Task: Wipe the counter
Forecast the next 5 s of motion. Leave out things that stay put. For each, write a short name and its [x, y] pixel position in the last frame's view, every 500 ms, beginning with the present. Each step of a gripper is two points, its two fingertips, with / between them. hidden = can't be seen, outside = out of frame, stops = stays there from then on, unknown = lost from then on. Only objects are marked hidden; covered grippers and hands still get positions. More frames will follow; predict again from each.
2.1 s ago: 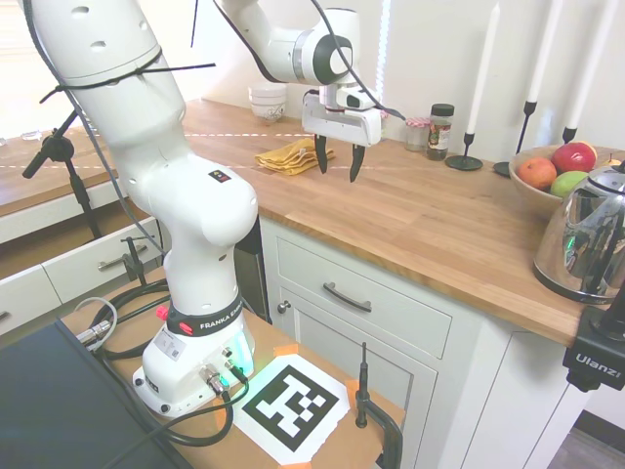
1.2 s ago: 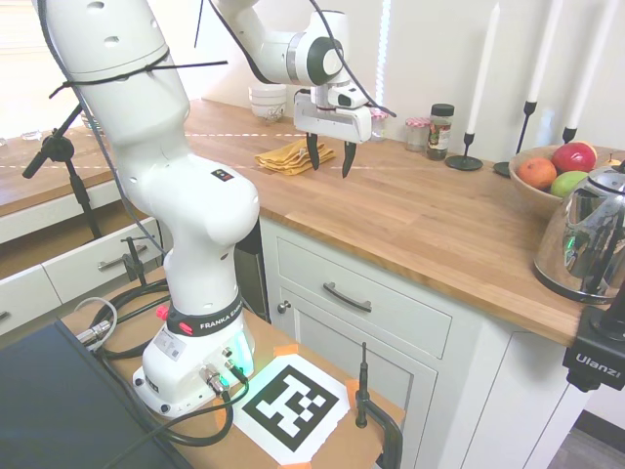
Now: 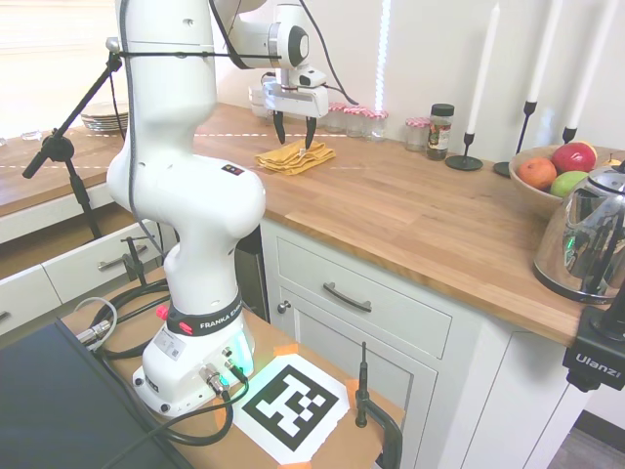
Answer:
folded yellow cloth: [295, 156] [295, 156] [295, 156] [295, 156] [295, 157] [296, 157] [302, 158] [308, 159] [319, 160] [340, 164] [362, 171]
gripper: [307, 143]/[285, 139] [301, 134]/[280, 131] [312, 140]/[291, 137] [317, 149]/[296, 146] [316, 150]/[296, 146] [312, 149]/[298, 146] [307, 148]/[302, 147] [306, 148]/[306, 148] [327, 150]/[326, 150] [346, 153]/[346, 153] [370, 159]/[369, 159]

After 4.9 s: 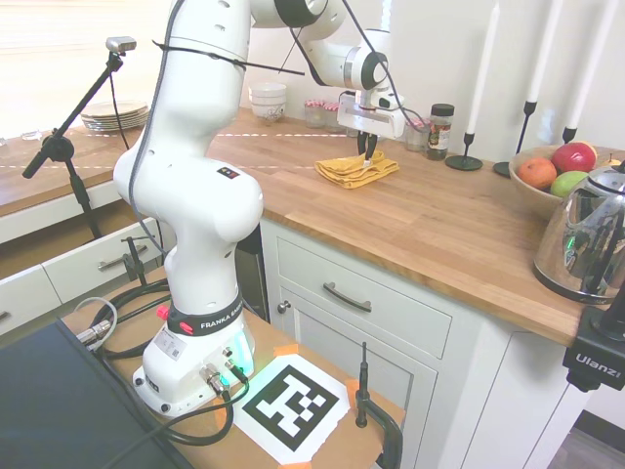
folded yellow cloth: [356, 169] [383, 177] [407, 186] [429, 195] [440, 201] [436, 199] [410, 188] [382, 179] [357, 172] [326, 164] [311, 160]
gripper: [365, 158]/[365, 158] [394, 166]/[394, 166] [419, 172]/[418, 172] [439, 179]/[438, 179] [451, 188]/[451, 187] [446, 187]/[445, 186] [420, 177]/[420, 177] [392, 169]/[392, 169] [362, 162]/[362, 161] [336, 156]/[335, 156] [317, 150]/[317, 150]

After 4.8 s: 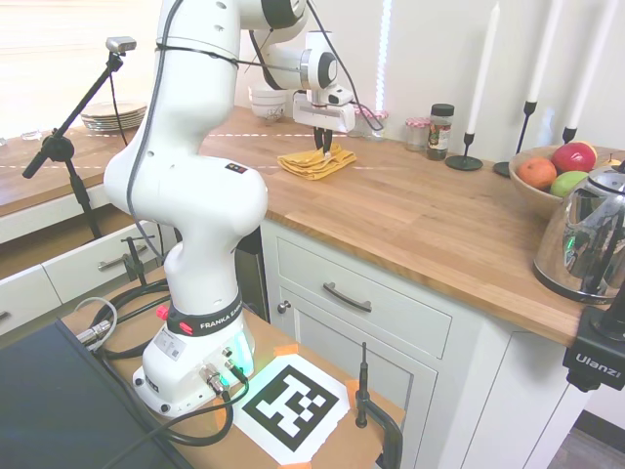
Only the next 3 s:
folded yellow cloth: [315, 161] [304, 158] [294, 156] [293, 156] [291, 157] [284, 156] [280, 156]
gripper: [323, 152]/[322, 152] [311, 149]/[310, 149] [301, 148]/[300, 148] [300, 148]/[299, 148] [305, 149]/[294, 147] [304, 148]/[284, 146] [300, 149]/[279, 147]

